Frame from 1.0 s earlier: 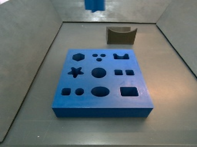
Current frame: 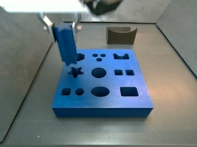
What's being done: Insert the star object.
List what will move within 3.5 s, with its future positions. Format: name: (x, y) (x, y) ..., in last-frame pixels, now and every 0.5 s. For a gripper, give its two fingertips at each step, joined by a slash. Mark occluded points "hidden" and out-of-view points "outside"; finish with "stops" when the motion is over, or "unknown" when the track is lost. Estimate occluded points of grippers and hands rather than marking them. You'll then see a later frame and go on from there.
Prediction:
blue star peg: (67, 45) (68, 54) (72, 58) (73, 58) (74, 58) (74, 60) (73, 65) (73, 69)
gripper: (73, 39)/(57, 39) (74, 51)/(60, 51) (78, 54)/(64, 53) (79, 53)/(64, 54) (81, 54)/(66, 55) (81, 54)/(66, 56) (79, 61)/(65, 63) (78, 67)/(65, 69)

